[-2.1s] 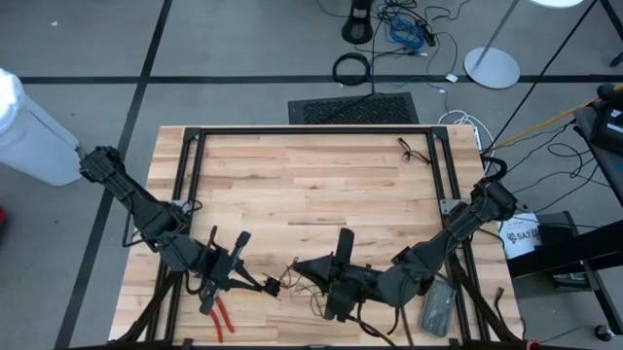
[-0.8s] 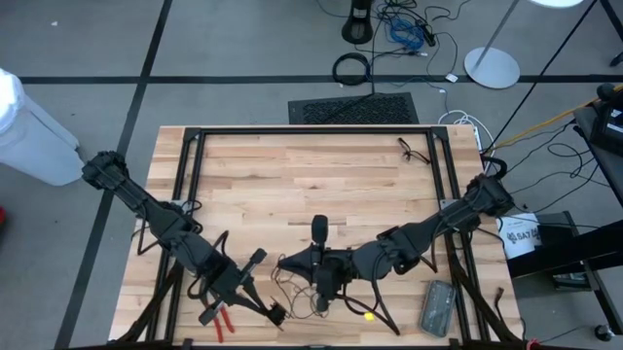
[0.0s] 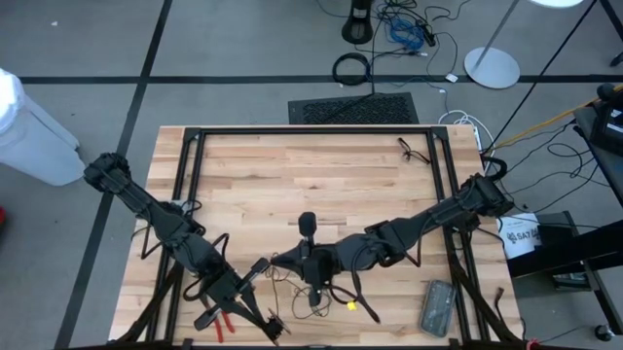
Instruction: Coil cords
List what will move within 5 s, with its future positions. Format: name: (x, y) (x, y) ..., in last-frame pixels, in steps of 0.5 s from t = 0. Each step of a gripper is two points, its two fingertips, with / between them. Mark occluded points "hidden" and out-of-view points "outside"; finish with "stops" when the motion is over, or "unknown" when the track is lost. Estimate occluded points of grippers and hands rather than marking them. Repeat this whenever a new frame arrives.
black wire spool: (274, 328) (270, 330) (270, 328) (276, 328) (282, 330) (279, 319) (274, 308) (266, 300) stops
thin black cord: (299, 293) (297, 298) (297, 305) (297, 306) (298, 307) (304, 309) (302, 315) (293, 324) (287, 324) (291, 324) (301, 318)
robot's left gripper: (263, 327)/(262, 328) (257, 332)/(257, 332) (257, 330)/(257, 331) (261, 329)/(261, 330) (269, 335)/(269, 336) (265, 320)/(265, 321) (265, 306)/(265, 307) (255, 303)/(254, 304) stops
robot's right gripper: (271, 259)/(271, 259) (274, 274)/(274, 274) (277, 292)/(277, 292) (270, 293)/(270, 293) (268, 293)/(268, 293) (308, 271)/(308, 267) (289, 288)/(287, 281) (267, 300)/(265, 293) (264, 303)/(263, 299) (267, 300)/(267, 300) (296, 314)/(296, 314)

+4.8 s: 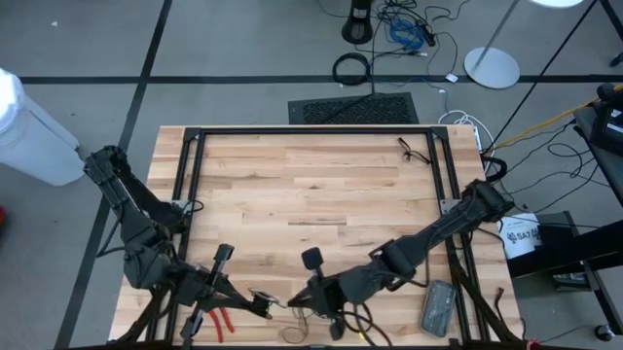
black wire spool: (261, 304) (268, 297) (276, 301) (285, 303) (286, 307) (287, 313) (286, 325) (283, 336) (276, 338) (274, 319) (272, 300)
thin black cord: (294, 324) (308, 312) (306, 313) (305, 315) (304, 314) (305, 313) (304, 315) (300, 318) (297, 321) (291, 317) (284, 313)
robot's left gripper: (250, 307)/(250, 308) (259, 296)/(258, 297) (267, 302)/(267, 303) (276, 304)/(275, 304) (277, 308)/(276, 309) (276, 315)/(276, 316) (274, 322)/(274, 323) (268, 342)/(267, 343) (264, 345)/(263, 346) (262, 327)/(262, 328) (263, 304)/(263, 305)
robot's right gripper: (288, 304)/(288, 304) (300, 310)/(300, 310) (295, 298)/(295, 298) (286, 288)/(286, 288) (281, 287)/(281, 287) (279, 292)/(279, 292) (281, 297)/(279, 294) (288, 310)/(284, 305) (297, 309)/(293, 305) (286, 298)/(284, 293) (276, 294)/(275, 289)

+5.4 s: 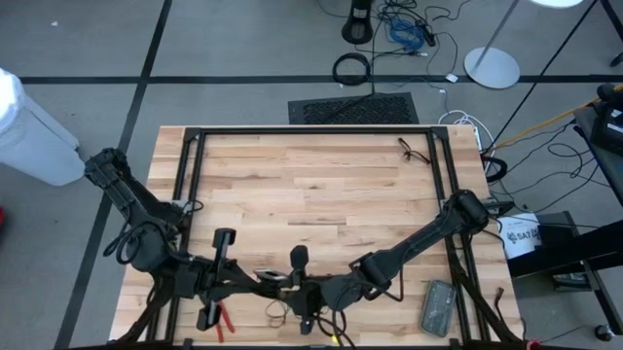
black wire spool: (270, 285) (270, 284) (270, 282) (272, 278) (271, 272) (271, 244) (270, 221) (270, 207) (269, 194) (270, 180) (272, 184)
thin black cord: (279, 310) (281, 308) (281, 306) (280, 304) (282, 302) (290, 293) (298, 285) (304, 276) (311, 268) (315, 262) (315, 263)
robot's left gripper: (260, 290)/(260, 290) (260, 289)/(259, 290) (260, 287)/(260, 288) (261, 284)/(261, 285) (262, 281)/(262, 282) (266, 243)/(266, 244) (260, 239)/(260, 240) (253, 223)/(253, 224) (254, 201)/(254, 201) (266, 188)/(266, 188) (267, 192)/(268, 192)
robot's right gripper: (267, 293)/(266, 288) (265, 288)/(265, 282) (273, 278)/(273, 277) (269, 280)/(270, 270) (270, 273)/(270, 269) (274, 266)/(274, 266) (291, 246)/(291, 246) (306, 216)/(306, 216) (315, 190)/(315, 190) (319, 179)/(319, 179) (319, 179)/(319, 179)

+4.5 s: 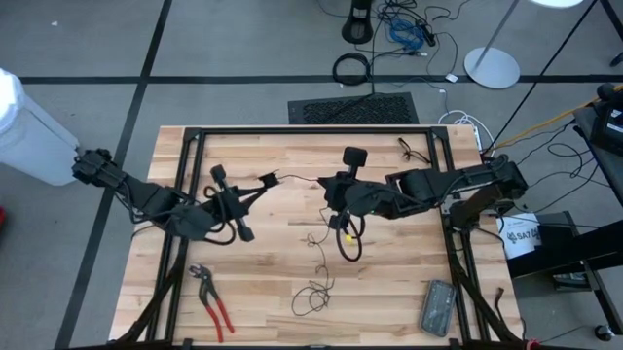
black wire spool: (270, 180) (272, 184) (272, 177) (276, 194) (281, 212) (286, 229) (291, 229) (295, 231) (299, 245) (306, 260) (308, 266)
thin black cord: (315, 262) (315, 263) (315, 262) (315, 269) (315, 277) (314, 285) stops
robot's left gripper: (266, 188)/(266, 188) (267, 192)/(268, 192) (268, 185)/(269, 186) (274, 193)/(275, 194) (278, 209)/(278, 210) (280, 233)/(280, 234) (286, 238)/(286, 239) (288, 234)/(287, 234) (292, 251)/(292, 251) (298, 262)/(297, 262) (300, 275)/(300, 275)
robot's right gripper: (319, 179)/(319, 179) (319, 179)/(319, 179) (319, 174)/(319, 174) (313, 191)/(313, 191) (317, 225)/(317, 225) (315, 229)/(315, 229) (308, 230)/(308, 230) (304, 246)/(304, 246) (302, 244)/(302, 244) (312, 237)/(312, 237) (308, 236)/(308, 236)

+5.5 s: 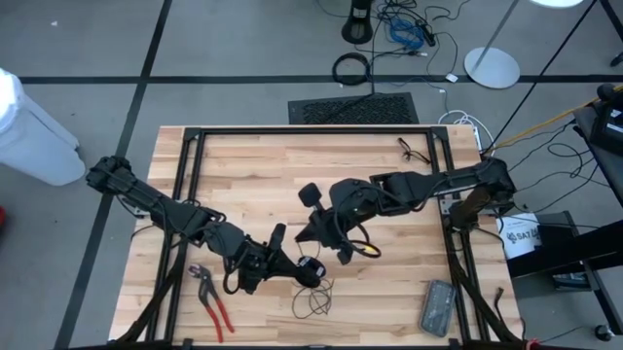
black wire spool: (310, 272) (316, 271) (317, 282) (315, 288) (313, 292) (312, 293) (312, 291) (314, 286) (314, 274) (311, 260) (309, 246)
robot's left gripper: (300, 276)/(300, 277) (307, 275)/(306, 275) (307, 284)/(306, 285) (304, 290)/(304, 291) (302, 296)/(301, 296) (300, 299)/(299, 300) (301, 296)/(301, 296) (305, 285)/(305, 286) (302, 279)/(302, 279) (301, 265)/(301, 266) (300, 252)/(300, 252)
robot's right gripper: (295, 236)/(295, 236) (292, 238)/(292, 238) (298, 246)/(298, 246) (302, 252)/(302, 252) (303, 260)/(303, 260) (303, 264)/(303, 264) (310, 271)/(310, 271) (314, 274)/(314, 274) (321, 258)/(321, 258) (335, 258)/(335, 258) (349, 269)/(349, 266)

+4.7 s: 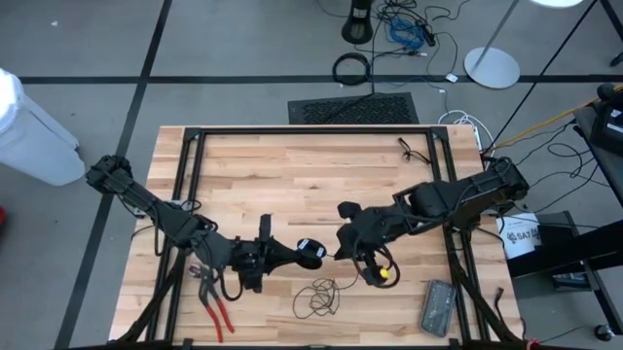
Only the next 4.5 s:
black wire spool: (311, 254) (307, 241) (300, 233) (299, 233) (298, 233) (297, 232) (297, 232) (297, 232) (296, 238) (296, 245)
thin black cord: (322, 293) (317, 295) (314, 295) (314, 294) (314, 294) (313, 294) (313, 291) (316, 289) (326, 289) (336, 290)
robot's left gripper: (301, 257)/(301, 258) (299, 245)/(299, 245) (292, 238)/(292, 238) (290, 237)/(290, 237) (290, 236)/(290, 237) (290, 236)/(290, 237) (290, 236)/(290, 237) (290, 236)/(290, 237) (289, 239)/(288, 239) (287, 250)/(286, 251)
robot's right gripper: (337, 260)/(337, 260) (359, 265)/(359, 258) (340, 289)/(342, 280) (316, 301)/(319, 294) (314, 300)/(318, 293) (314, 298)/(318, 291) (314, 292)/(315, 291) (319, 289)/(319, 289) (341, 303)/(341, 303) (354, 303)/(354, 303)

